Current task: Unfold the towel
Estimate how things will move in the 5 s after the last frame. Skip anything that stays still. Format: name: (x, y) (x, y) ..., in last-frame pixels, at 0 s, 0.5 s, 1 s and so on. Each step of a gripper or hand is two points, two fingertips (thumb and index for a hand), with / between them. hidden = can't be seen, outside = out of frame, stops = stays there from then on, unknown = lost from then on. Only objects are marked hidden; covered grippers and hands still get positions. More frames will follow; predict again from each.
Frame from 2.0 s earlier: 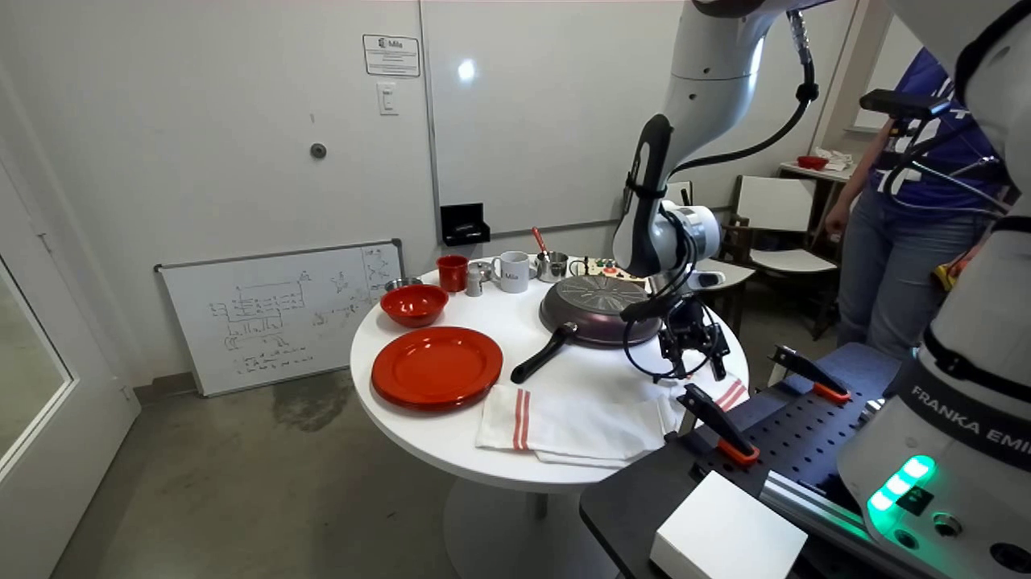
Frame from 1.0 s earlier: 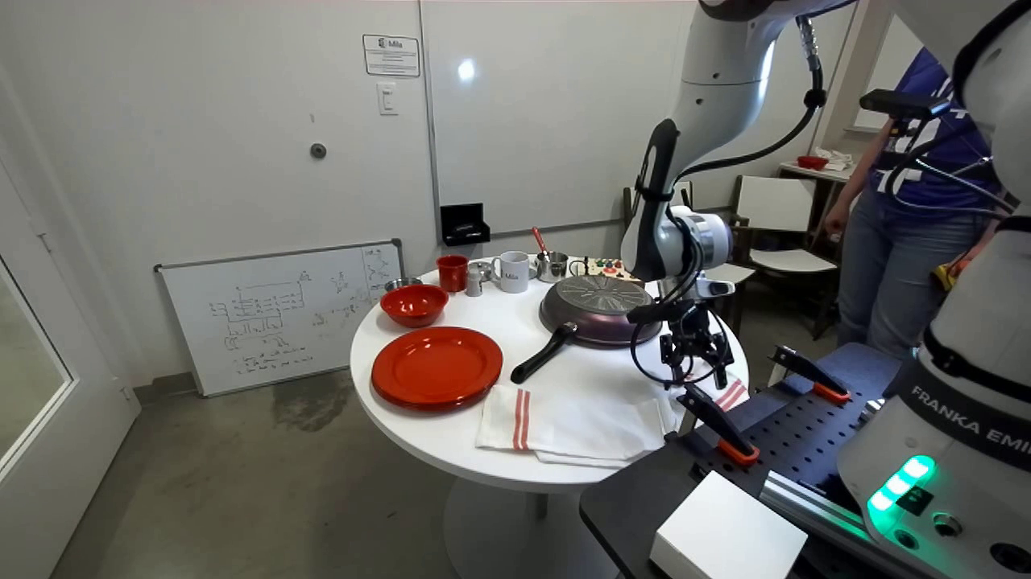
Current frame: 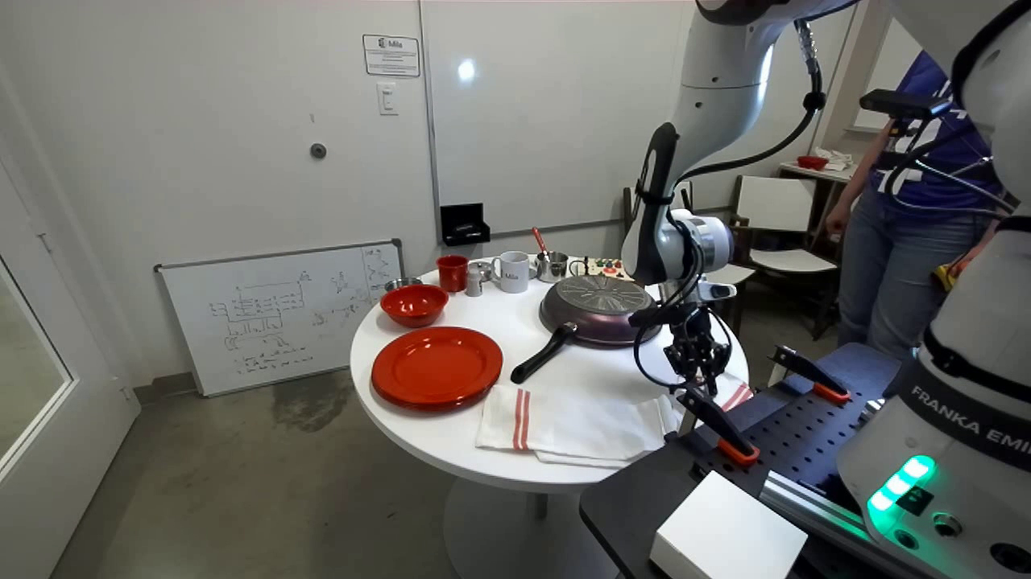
gripper: (713, 398)/(697, 396) (706, 397)/(704, 397) (722, 367)/(720, 367) (744, 361)/(741, 362) (756, 377)/(754, 377) (758, 381)/(756, 381) (774, 377)/(772, 378) (781, 380)/(778, 380) (788, 383)/(785, 383) (796, 383)/(785, 386) (780, 359)/(743, 367)

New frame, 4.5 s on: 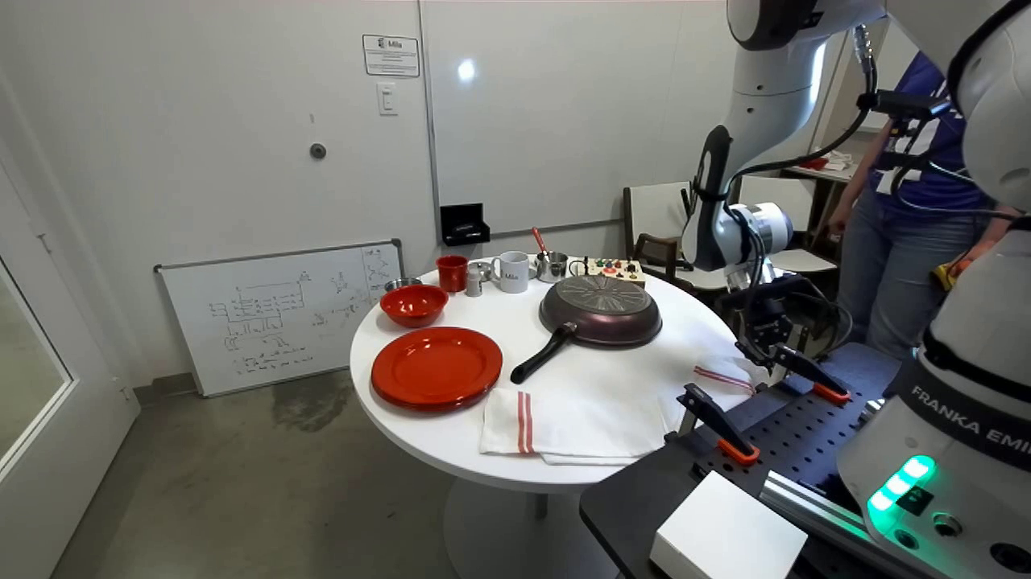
hand on the left: (841, 232)/(834, 240) (841, 232)/(834, 240) (841, 232)/(834, 240) (841, 232)/(834, 240) (841, 232)/(834, 240) (841, 232)/(834, 240) (841, 232)/(834, 240) (842, 233)/(836, 241) (852, 237)/(846, 245) (868, 237)/(862, 245) (861, 234)/(854, 242)
gripper: (797, 383)/(784, 386) (778, 357)/(739, 365) (751, 334)/(706, 345) (708, 321)/(668, 327) (653, 328)/(620, 333) (608, 342)/(582, 342) (596, 335)/(572, 326) (571, 324)/(539, 309) (569, 330)/(529, 314) (593, 362)/(548, 351) (591, 386)/(547, 386)

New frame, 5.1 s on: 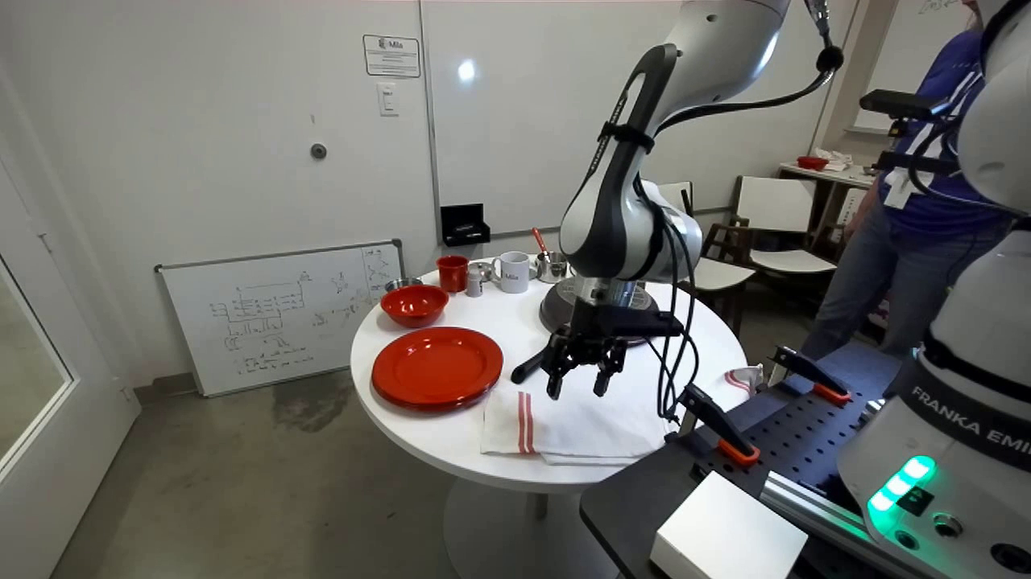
hand on the left: (857, 233)/(851, 241) (825, 239)/(819, 247) (828, 238)/(822, 246) (834, 236)/(827, 244) (839, 235)/(833, 243) (841, 235)/(834, 243) (838, 235)/(831, 243) stops
hand on the right: outside (925, 269)/(933, 285) (933, 270)/(938, 286) (942, 272)/(943, 287) stops
gripper: (593, 394)/(552, 397) (594, 405)/(556, 416) (587, 407)/(555, 425) (573, 398)/(547, 426) (558, 397)/(530, 422) (546, 404)/(518, 426) (529, 423)/(506, 455) (524, 410)/(506, 449) (533, 407)/(516, 448) (554, 402)/(534, 434) (555, 409)/(546, 420)

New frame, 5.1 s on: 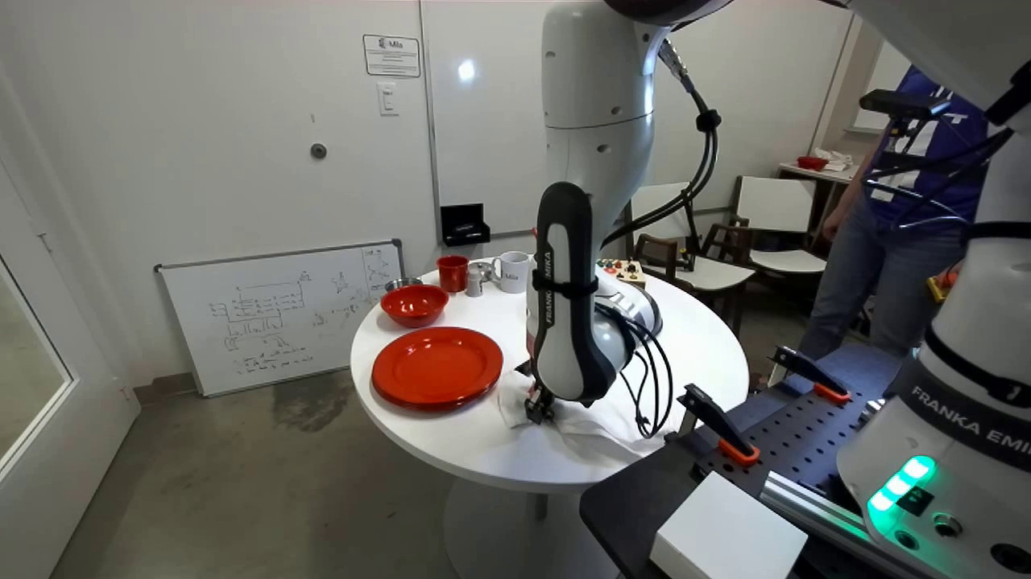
white towel with red stripes: (611, 421) (578, 431) (573, 426) (581, 416) (577, 411) (573, 410) (567, 405) (560, 397) (557, 393) stops
gripper: (548, 411)/(544, 418) (484, 410)/(484, 411) (479, 364)/(478, 364) (525, 303)/(525, 303) (508, 272)/(508, 273) (520, 266)/(520, 266) (519, 261)/(519, 261) (507, 252)/(506, 252) (501, 256)/(494, 262) (499, 246)/(476, 265) (504, 262)/(477, 283)

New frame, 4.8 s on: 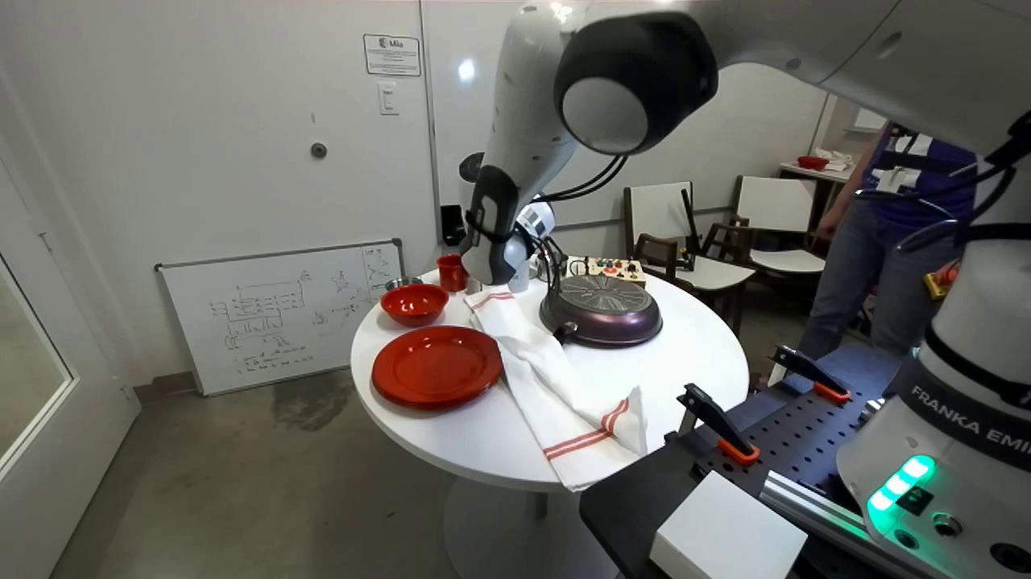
hand on the left: (826, 235)/(820, 243) (826, 235)/(820, 243) (819, 233)/(813, 241) (809, 229)/(803, 237) stops
hand on the right: (944, 270)/(944, 286) (943, 270)/(943, 286) (935, 268)/(938, 284) (926, 264)/(931, 279) (911, 256)/(918, 273) stops
gripper: (503, 253)/(475, 275) (522, 284)/(495, 303) (566, 318)/(534, 338) (621, 346)/(579, 364) (674, 397)/(621, 406) (648, 397)/(595, 393) (631, 410)/(577, 408) (664, 411)/(610, 416) (660, 403)/(608, 408) stops

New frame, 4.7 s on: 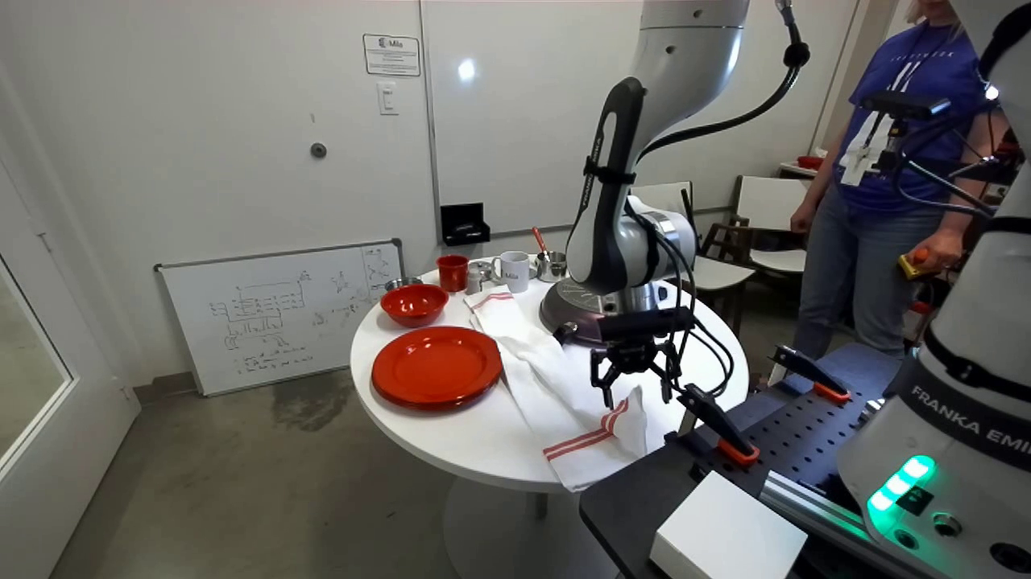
hand on the left: (804, 225)/(797, 235) (804, 225)/(797, 235) (804, 225)/(797, 235) (804, 225)/(797, 235) (804, 225)/(797, 235) (804, 225)/(797, 235) (802, 225)/(796, 235) (801, 225)/(794, 235) (805, 228)/(799, 237) (828, 238)/(820, 245) (851, 244)/(842, 251)
hand on the right: (912, 254)/(918, 272) (912, 254)/(918, 272) (912, 254)/(918, 272) (910, 254)/(917, 272) (909, 254)/(915, 272) (909, 254)/(915, 272) (908, 253)/(914, 271) (908, 253)/(914, 271) (916, 260)/(921, 275) (946, 276)/(946, 290) outside
gripper: (663, 402)/(612, 409) (651, 405)/(614, 410) (621, 401)/(612, 402) (603, 386)/(602, 386) (563, 391)/(563, 391) (564, 417)/(563, 417) (538, 425)/(528, 428) (543, 421)/(511, 430) (551, 353)/(510, 363) (583, 290)/(545, 303) (590, 271)/(550, 282)

